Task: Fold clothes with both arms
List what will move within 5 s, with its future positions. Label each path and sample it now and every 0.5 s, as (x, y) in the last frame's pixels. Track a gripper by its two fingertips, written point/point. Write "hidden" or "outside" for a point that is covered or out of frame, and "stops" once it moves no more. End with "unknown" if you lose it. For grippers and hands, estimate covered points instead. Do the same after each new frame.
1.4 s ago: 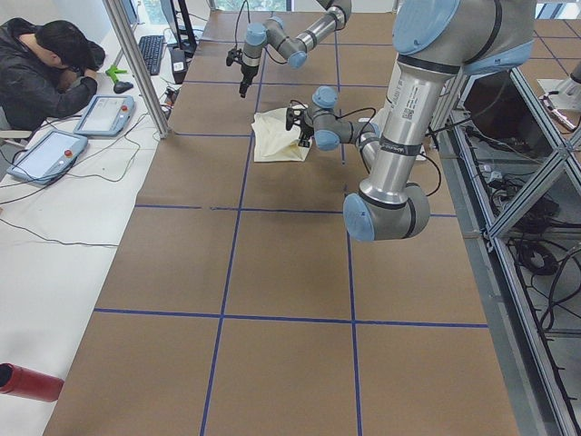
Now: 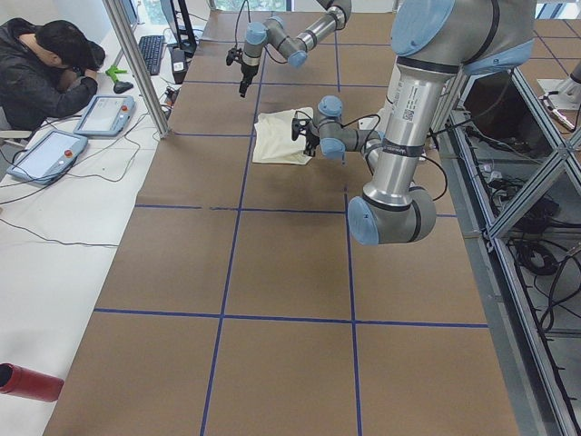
robot's left gripper: (305, 153)/(305, 153) (306, 150)/(306, 135) (305, 146)/(306, 127) (302, 151)/(303, 133) (302, 157)/(302, 140) (302, 158)/(302, 140) (294, 146)/(295, 128) (275, 145)/(281, 128) (249, 171)/(262, 155) (253, 217)/(266, 197) (268, 266)/(279, 241)
robot's right gripper: (243, 96)/(249, 84) (243, 97)/(249, 84) (243, 96)/(249, 84) (243, 96)/(249, 84) (243, 96)/(249, 84) (244, 95)/(250, 84) (244, 90)/(250, 78) (253, 53)/(253, 42) (271, 15)/(268, 5) (298, 11)/(297, 3) (306, 9)/(305, 4)

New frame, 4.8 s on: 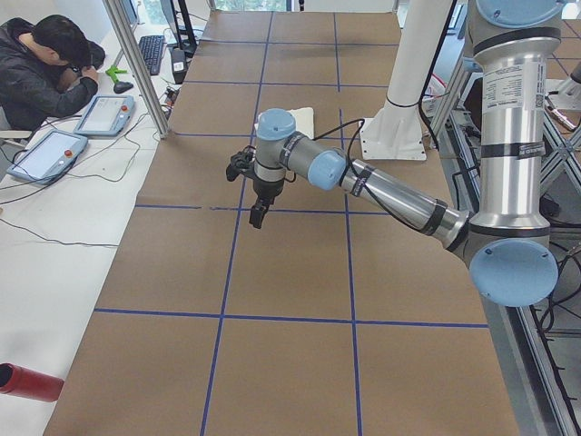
robot's left gripper: (260, 241)/(271, 217) (276, 286)/(284, 257) (275, 294)/(283, 263) (285, 309)/(292, 278) (300, 311)/(304, 278) (294, 314)/(299, 281) stops

